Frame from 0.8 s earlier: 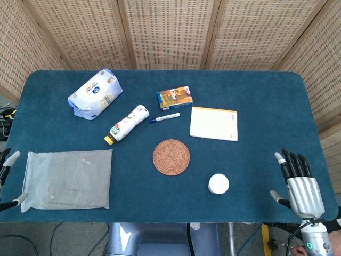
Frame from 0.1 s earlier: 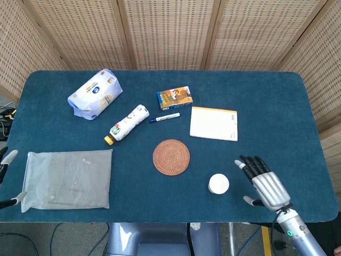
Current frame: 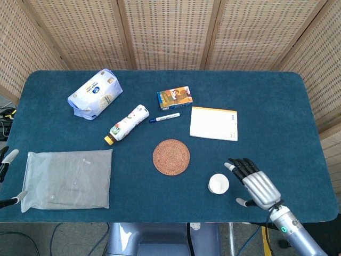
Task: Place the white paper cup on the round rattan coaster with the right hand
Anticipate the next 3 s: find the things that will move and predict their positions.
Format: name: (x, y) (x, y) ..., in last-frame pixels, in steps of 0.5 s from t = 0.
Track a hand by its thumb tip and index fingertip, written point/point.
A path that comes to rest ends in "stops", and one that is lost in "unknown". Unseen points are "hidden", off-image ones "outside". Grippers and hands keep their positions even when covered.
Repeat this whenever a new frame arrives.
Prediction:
white paper cup: (218, 184) (218, 184) (215, 181) (207, 175) (178, 159) (168, 156) (169, 153)
right robot hand: (237, 199)/(225, 164) (221, 200)/(204, 171) (216, 192)/(205, 169) (208, 181)/(201, 165) (179, 165)/(173, 148) (170, 162)/(162, 148) (170, 164)/(152, 134)

